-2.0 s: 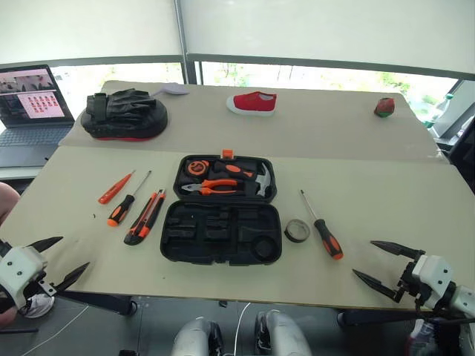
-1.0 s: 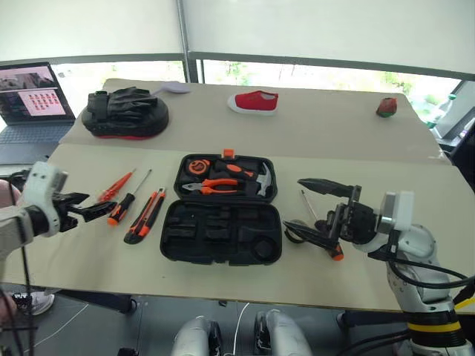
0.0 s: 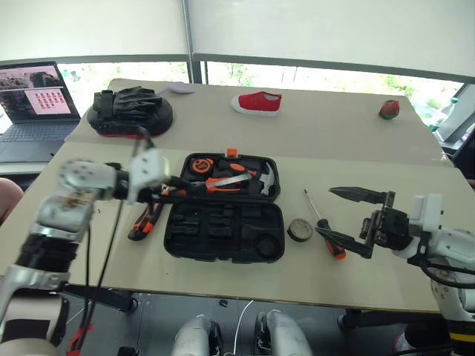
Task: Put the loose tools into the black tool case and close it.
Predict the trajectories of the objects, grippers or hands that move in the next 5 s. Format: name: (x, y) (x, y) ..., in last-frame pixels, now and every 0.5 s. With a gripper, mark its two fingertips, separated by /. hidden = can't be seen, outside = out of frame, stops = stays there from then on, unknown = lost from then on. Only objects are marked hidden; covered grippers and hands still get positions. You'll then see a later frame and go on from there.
black tool case: (226, 208) (227, 208) (237, 205) (237, 206) (241, 206) (237, 206) (235, 207) (237, 207) (231, 207) stops
black and orange screwdriver: (206, 186) (217, 208) (226, 205) (226, 206) (230, 208) (224, 208) (222, 208) (225, 208) (218, 208) stops
black and orange screwdriver: (327, 231) (328, 231) (332, 231) (331, 232) (335, 233) (332, 232) (330, 231) (332, 222) (306, 188) (245, 214) (247, 215)
orange and black utility knife: (149, 214) (151, 214) (156, 212) (156, 212) (160, 211) (158, 213) (155, 214) (157, 213) (150, 216) stops
left gripper: (203, 187)/(202, 194) (216, 207)/(214, 212) (226, 202)/(225, 208) (232, 199)/(234, 207) (239, 199)/(244, 209) (193, 208)/(192, 247) (199, 208)/(200, 246) (206, 201)/(211, 243) (188, 199)/(198, 235) (157, 211)/(174, 241) (155, 211)/(173, 241)
right gripper: (329, 190)/(314, 228) (323, 194)/(310, 232) (317, 199)/(304, 237) (328, 203)/(312, 236) (343, 201)/(322, 230) (394, 273)/(364, 286) (356, 230)/(332, 248) (340, 228)/(332, 233) (313, 187)/(306, 198) (256, 207)/(255, 219) (255, 204)/(255, 222)

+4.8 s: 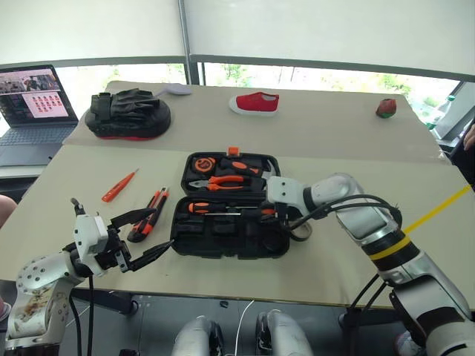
orange voltage tester pen: (119, 187) (119, 187) (117, 188) (114, 189) (118, 187) (123, 185) (124, 183) (124, 182) (166, 177) (201, 215) (208, 221)
left gripper: (157, 210)/(174, 240) (154, 212)/(171, 242) (154, 210)/(171, 240) (153, 210)/(170, 239) (67, 236)/(99, 251) (62, 201)/(93, 206) (90, 187)/(112, 190) (121, 182)/(131, 186) (163, 174)/(165, 181) (198, 210)/(196, 219) (205, 216)/(202, 226)
right gripper: (257, 206)/(256, 218) (252, 200)/(255, 227) (239, 211)/(239, 223) (232, 216)/(230, 220) (283, 200)/(273, 225) (298, 185)/(282, 220) (287, 176)/(273, 214) (274, 169)/(262, 208) (290, 188)/(281, 226) (300, 198)/(291, 236) (300, 200)/(290, 237)

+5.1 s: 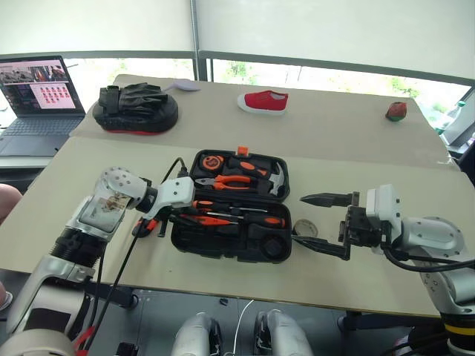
orange and black utility knife: (154, 211) (156, 211) (156, 211) (156, 211) (155, 211) (151, 212) (155, 211) (156, 211) (157, 211) (159, 200) (206, 225)
left gripper: (205, 215)/(202, 225) (210, 214)/(208, 225) (211, 214)/(209, 223) (213, 215)/(211, 221) (213, 214)/(210, 218) (180, 203)/(183, 210) (95, 228)/(117, 235) (101, 222)/(129, 230) (149, 205)/(172, 212) (159, 190)/(176, 198) (205, 219)/(206, 233)
right gripper: (300, 200)/(290, 237) (297, 200)/(287, 237) (295, 201)/(286, 238) (292, 203)/(284, 238) (291, 203)/(283, 239) (300, 198)/(291, 233) (308, 204)/(301, 240) (296, 185)/(288, 225) (283, 179)/(274, 220) (282, 181)/(275, 222) (302, 199)/(295, 237)

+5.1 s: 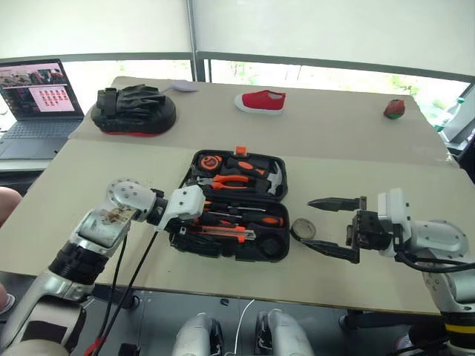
black tool case: (233, 206) (240, 207) (242, 206) (240, 206) (240, 207) stops
black and orange screwdriver: (221, 207) (228, 206) (229, 206) (228, 206) (229, 207) stops
black and orange screwdriver: (252, 218) (258, 219) (260, 219) stops
orange voltage tester pen: (209, 220) (215, 220) (217, 220) (216, 220) (217, 222) stops
orange and black utility knife: (218, 232) (219, 237) (224, 237) (226, 237) (228, 242) stops
roll of black tape: (303, 230) (310, 232) (311, 232) (309, 232) (309, 231) (309, 232) (312, 233) (312, 233) (309, 231) (312, 231) (312, 233)
left gripper: (217, 227)/(214, 242) (217, 231)/(212, 245) (224, 231)/(219, 246) (229, 230)/(224, 246) (235, 226)/(229, 244) (236, 216)/(232, 225) (234, 230)/(231, 238) (222, 204)/(223, 227) (194, 209)/(198, 244) (200, 214)/(203, 253) (206, 214)/(208, 254)
right gripper: (307, 203)/(300, 240) (310, 208)/(301, 245) (308, 206)/(300, 243) (306, 206)/(297, 242) (304, 206)/(295, 241) (301, 206)/(292, 241) (310, 211)/(299, 244) (347, 233)/(330, 260) (336, 227)/(326, 261) (315, 234)/(312, 258) (309, 237)/(305, 244)

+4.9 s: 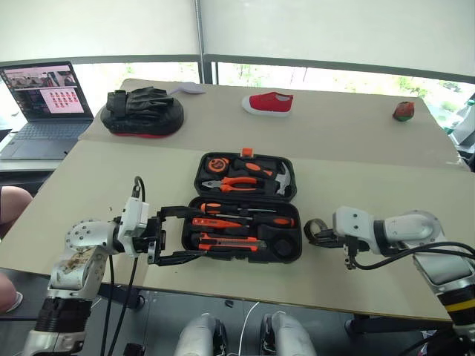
black tool case: (243, 208) (243, 208) (243, 208) (241, 208) (237, 207) (243, 212) (241, 221) (242, 224) (242, 223) (240, 219) (241, 212)
black and orange screwdriver: (231, 209) (230, 209) (230, 209) (229, 208) (225, 208) (230, 214) (228, 222) (229, 225) (229, 224) (227, 221) (228, 220)
black and orange screwdriver: (262, 220) (261, 220) (261, 220) (260, 219) (258, 218) (262, 223) (261, 233) (262, 237) (262, 236) (259, 232) (260, 229)
orange voltage tester pen: (219, 223) (218, 223) (218, 223) (217, 222) (213, 223) (219, 229) (216, 239) (217, 243) (217, 241) (214, 237) (216, 236)
orange and black utility knife: (229, 243) (229, 243) (229, 243) (227, 243) (224, 243) (229, 249) (227, 260) (228, 264) (227, 262) (224, 258) (227, 257)
roll of black tape: (316, 231) (296, 239) (285, 244) (282, 245) (279, 243) (286, 249) (286, 260) (287, 265) (287, 264) (283, 260) (286, 256)
left gripper: (205, 213)/(208, 253) (209, 218)/(210, 260) (207, 221)/(209, 262) (198, 215)/(204, 252) (168, 189)/(174, 193) (191, 199)/(194, 201) (187, 208)/(190, 212) (179, 195)/(183, 198) (183, 185)/(187, 188) (190, 185)/(192, 189) (189, 186)/(190, 191)
right gripper: (312, 235)/(309, 242) (297, 243)/(292, 252) (288, 241)/(286, 258) (288, 223)/(295, 258) (305, 194)/(301, 201) (290, 204)/(289, 208) (290, 212)/(289, 216) (299, 205)/(296, 209) (298, 196)/(295, 199) (293, 193)/(291, 197) (294, 187)/(292, 192)

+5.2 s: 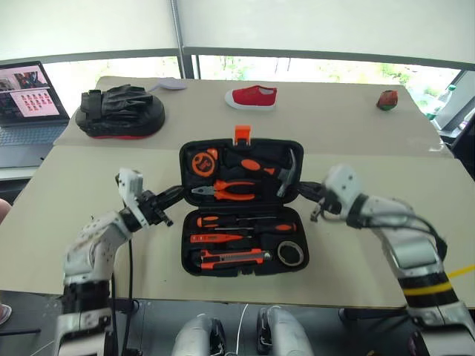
black tool case: (243, 208) (243, 244) (250, 245) (249, 242) (234, 224) (235, 221) (231, 222) (228, 221) stops
left gripper: (183, 187)/(186, 191) (166, 232)/(176, 248) (168, 207)/(174, 217) (189, 212)/(189, 216) (190, 209)/(191, 213) (235, 193)/(237, 196) (252, 209)/(253, 212) (249, 208)/(250, 211) (247, 205)/(249, 208) stops
right gripper: (298, 183)/(295, 188) (310, 211)/(301, 229) (326, 245)/(321, 260) (287, 271)/(285, 275) (276, 234)/(274, 237) (286, 235)/(283, 238) (272, 242)/(270, 245) (256, 241)/(255, 244) (253, 241)/(251, 244) (251, 241)/(249, 244) (251, 238)/(249, 241)

